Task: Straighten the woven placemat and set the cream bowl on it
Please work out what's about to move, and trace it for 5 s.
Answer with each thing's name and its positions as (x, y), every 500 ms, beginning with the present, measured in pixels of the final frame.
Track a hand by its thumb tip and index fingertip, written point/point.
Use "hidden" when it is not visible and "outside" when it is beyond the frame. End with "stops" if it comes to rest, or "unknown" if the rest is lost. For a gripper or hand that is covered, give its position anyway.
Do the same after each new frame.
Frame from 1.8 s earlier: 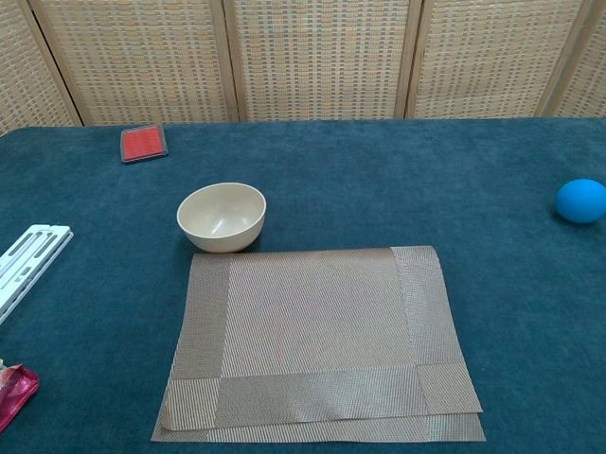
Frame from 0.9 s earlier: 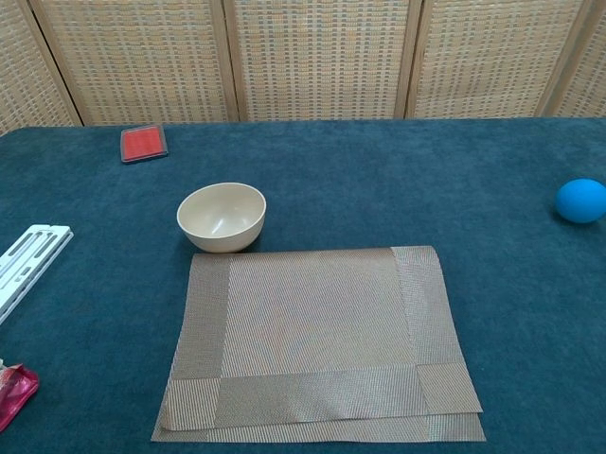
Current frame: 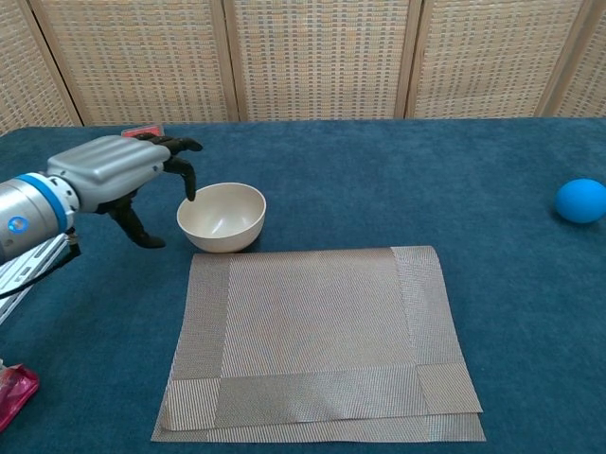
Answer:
cream bowl: (222, 217) (225, 215) (198, 190) (134, 174) (60, 180) (54, 193) stops
left robot hand: (162, 243)/(191, 198) (219, 250)/(230, 230) (187, 226)/(193, 209) (123, 210)/(125, 194) (50, 220)/(53, 195) (39, 241)/(67, 186) (76, 222)/(98, 184) (124, 312)/(137, 296) (103, 376)/(129, 357) (126, 409)/(151, 390) (148, 427)/(171, 410)

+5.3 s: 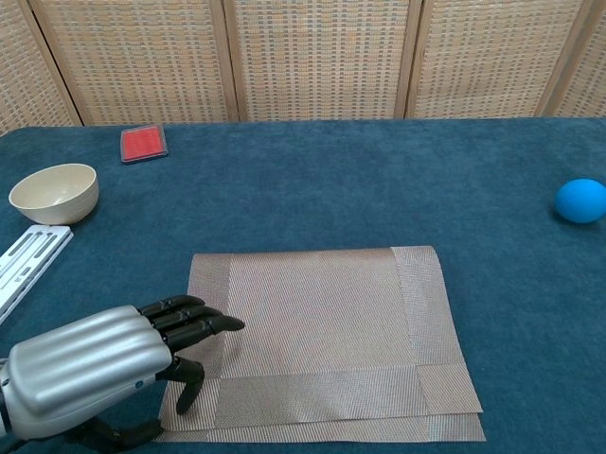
woven placemat: (317, 344) (321, 343) (315, 338) (307, 320) (313, 280) (313, 303) stops
left robot hand: (160, 426)/(181, 411) (181, 422)/(188, 420) (193, 319)/(199, 315) (208, 187)/(212, 180) (211, 138)/(218, 117) (172, 167)/(191, 92) (122, 167)/(142, 84) outside outside outside outside
right robot hand: outside outside outside outside outside outside outside outside outside (488, 415)/(433, 266) (452, 433)/(410, 288)

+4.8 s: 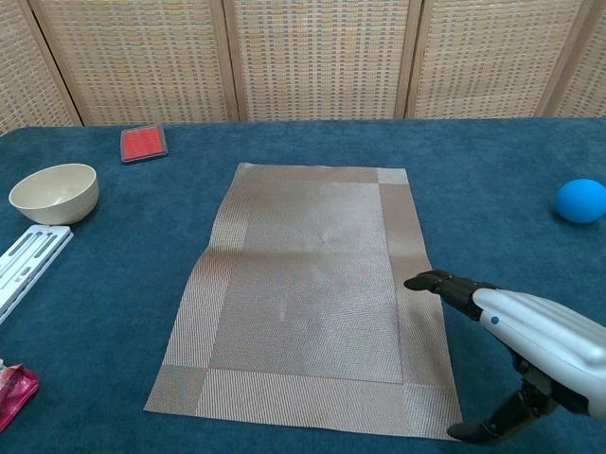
woven placemat: (313, 303) (313, 303) (313, 303) (313, 303) (313, 303) (313, 303) (313, 303) (312, 300) (310, 296) (307, 289) (308, 282)
right robot hand: (450, 430)/(406, 284) (455, 436)/(417, 292) (458, 443)/(424, 299) (457, 449)/(424, 303) (451, 442)/(419, 298) (455, 447)/(428, 303) (447, 445)/(422, 302) (426, 415)/(406, 278) (408, 386)/(404, 303) (404, 363)/(415, 341) (419, 345)/(436, 340)

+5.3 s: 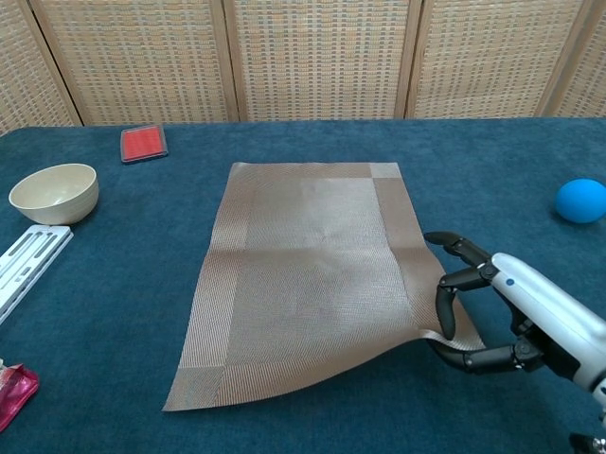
woven placemat: (312, 279) (362, 271) (408, 272) (449, 275) stops
left robot hand: outside outside outside outside (0, 189)/(31, 92) (102, 193)/(151, 107) (194, 209)/(240, 139) (231, 232)/(274, 170) (245, 242)/(288, 183) (251, 243)/(296, 191) (258, 235)/(293, 187)
right robot hand: (429, 340)/(449, 337) (523, 294)/(534, 282) outside outside outside outside outside outside outside outside outside

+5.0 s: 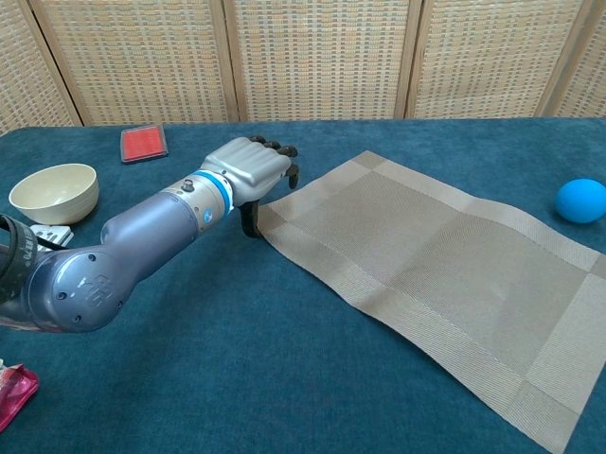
woven placemat: (449, 278) (450, 278) (450, 278) (437, 282) (415, 300) (402, 324) (394, 337) (381, 341) stops
left robot hand: (259, 235)/(293, 186) (271, 211)/(291, 187) (280, 188)/(286, 187) (263, 186)/(269, 190) (244, 229)/(250, 244) (235, 306)/(239, 326) (216, 372)/(260, 349) (146, 386)/(247, 280) (55, 286)/(119, 187) (0, 219)/(19, 172) (0, 212)/(12, 197)

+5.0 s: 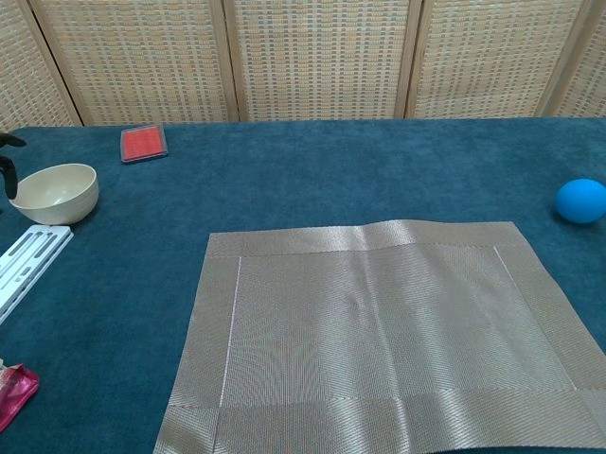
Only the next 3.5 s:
cream bowl: (54, 193) (59, 192) (92, 189) (212, 187) (328, 237) (348, 278) (335, 281) (333, 282)
left robot hand: (0, 212)/(12, 197) (43, 222)/(53, 203) (75, 216)/(82, 202) (169, 202)/(181, 188) (282, 250)/(296, 239) (283, 303)/(327, 244) (172, 271)/(226, 168) outside

